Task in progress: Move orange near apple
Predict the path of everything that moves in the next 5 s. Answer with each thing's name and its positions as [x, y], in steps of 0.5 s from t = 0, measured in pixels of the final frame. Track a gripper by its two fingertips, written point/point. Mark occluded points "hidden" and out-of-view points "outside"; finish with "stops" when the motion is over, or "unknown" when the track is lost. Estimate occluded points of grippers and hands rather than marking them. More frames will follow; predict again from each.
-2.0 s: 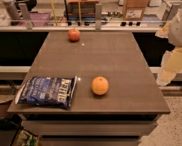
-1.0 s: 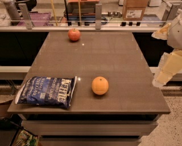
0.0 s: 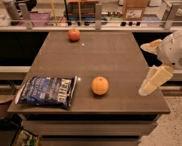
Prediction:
robot gripper: [141, 47]/[142, 93] [134, 51]/[132, 96] [130, 53]/[124, 96] [124, 55]/[119, 97] [118, 58]/[115, 99] [112, 61]/[111, 100] [107, 62]/[107, 102] [103, 64]/[103, 103] [99, 69]/[99, 101] [95, 74]/[95, 96] [93, 76]/[93, 93]

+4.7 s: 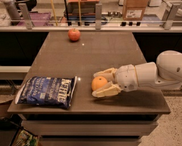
orange: [100, 85] [99, 85] [99, 80] [98, 74] [98, 62] [101, 48] [104, 34] [103, 28] [102, 26] [101, 25] [98, 28]
robot gripper: [94, 76]/[93, 94] [93, 76]/[92, 93] [93, 72]/[92, 88] [93, 66]/[91, 81] [94, 54]/[90, 69] [97, 41]/[92, 54] [100, 27]/[95, 39] [101, 21]/[94, 33] [100, 20]/[93, 30] [100, 19]/[93, 29] [98, 22]/[91, 32]

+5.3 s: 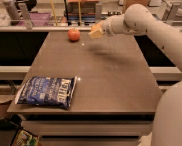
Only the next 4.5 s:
orange: [97, 30] [92, 34] [86, 39] [88, 38] [89, 39] stops
robot gripper: [97, 25]/[89, 34] [92, 29]/[84, 38] [87, 33]/[80, 42] [88, 32]/[81, 41] [89, 33]/[82, 42] [90, 33]/[83, 42] [90, 33]/[83, 42] [90, 33]/[83, 42] [92, 33]/[82, 44] [93, 32]/[82, 46]

